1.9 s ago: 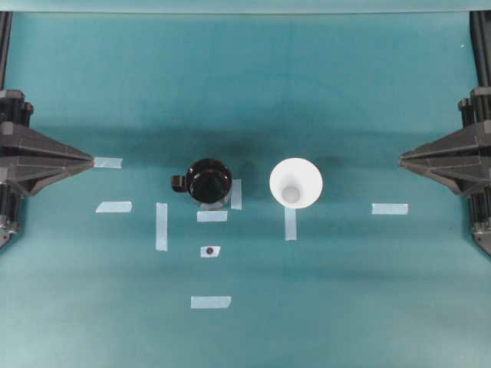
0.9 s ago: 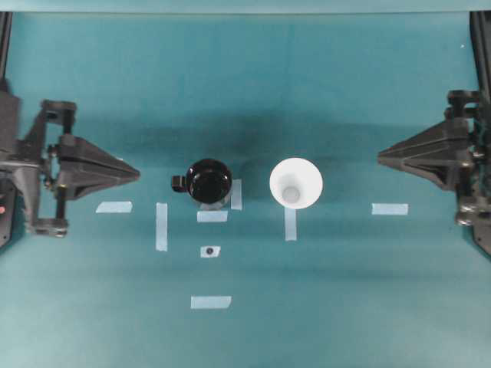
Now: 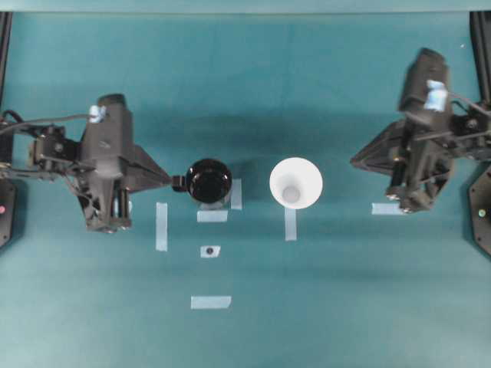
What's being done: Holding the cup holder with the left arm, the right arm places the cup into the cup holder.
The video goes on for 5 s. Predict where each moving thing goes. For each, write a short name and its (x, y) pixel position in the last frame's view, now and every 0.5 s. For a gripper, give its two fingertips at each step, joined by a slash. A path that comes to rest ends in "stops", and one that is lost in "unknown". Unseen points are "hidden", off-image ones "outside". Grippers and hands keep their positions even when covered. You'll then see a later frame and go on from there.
robot's left gripper: (172, 179)/(172, 181) (181, 176)/(181, 177) (177, 175)/(177, 176) (187, 176)/(187, 178) (185, 172)/(185, 185) (186, 159)/(184, 205) (184, 169)/(182, 212) (184, 166)/(183, 209) (187, 166)/(186, 209) stops
robot's right gripper: (353, 165)/(354, 164) (328, 161)/(329, 160) (316, 162)/(316, 161) (311, 161)/(311, 160) (301, 167)/(308, 150) (296, 180)/(314, 137) (297, 174)/(316, 133) (295, 179)/(314, 139) (294, 180)/(312, 140) stops

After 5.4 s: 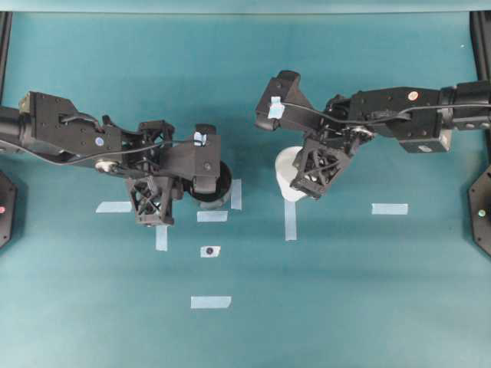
black cup holder: (208, 183) (214, 182) (225, 180) (236, 182) (247, 184) (255, 183) (257, 182) (261, 181) (263, 180) (266, 184) (266, 188)
white paper cup: (298, 175) (297, 181) (298, 182) (293, 170) (275, 158) (265, 164) (262, 174) (267, 172) (270, 174) (276, 178) (277, 181)
robot's left gripper: (188, 181)/(188, 193) (188, 181)/(188, 193) (203, 177)/(203, 189) (212, 182)/(211, 194) (224, 180)/(224, 193) (232, 178)/(231, 191) (234, 176)/(234, 189) (236, 176)/(236, 189) (236, 176)/(236, 188) (238, 180)/(238, 192) (241, 184)/(241, 196)
robot's right gripper: (301, 172)/(309, 155) (301, 172)/(304, 165) (305, 174)/(306, 172) (297, 158)/(298, 156) (278, 140)/(279, 138) (268, 151)/(269, 150) (266, 161)/(267, 160) (265, 169)/(272, 156) (257, 184)/(278, 147) (257, 176)/(278, 138) (258, 174)/(278, 136)

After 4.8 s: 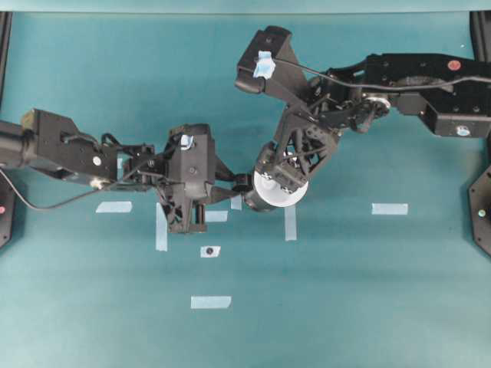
black cup holder: (268, 186) (264, 189) (251, 190) stops
white paper cup: (279, 180) (275, 182) (253, 183) (246, 184) (249, 186) stops
robot's left gripper: (239, 182)/(239, 195) (238, 186)/(238, 198) (227, 190)/(228, 202) (225, 191)/(226, 203) (224, 187)/(226, 207) (226, 176)/(230, 217) (225, 171)/(228, 213) (219, 166)/(222, 209) (214, 164)/(217, 207) (212, 165)/(215, 208) (207, 170)/(212, 212)
robot's right gripper: (257, 174)/(278, 135) (261, 177)/(282, 138) (258, 178)/(278, 140) (252, 177)/(273, 141) (254, 178)/(274, 142) (254, 182)/(275, 145) (254, 182)/(275, 145) (257, 187)/(277, 149) (272, 188)/(290, 149) (285, 181)/(301, 142) (289, 193)/(302, 155)

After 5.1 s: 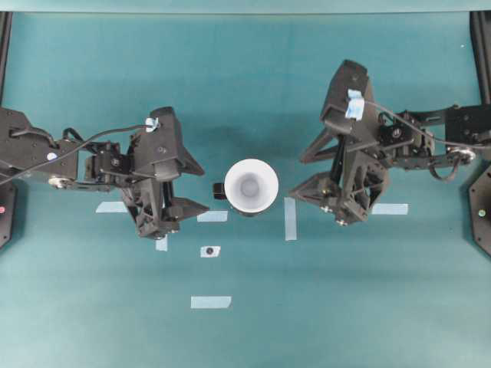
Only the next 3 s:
robot's right gripper: (291, 196)/(303, 159) (298, 200)/(310, 162) (300, 199)/(311, 159) stops

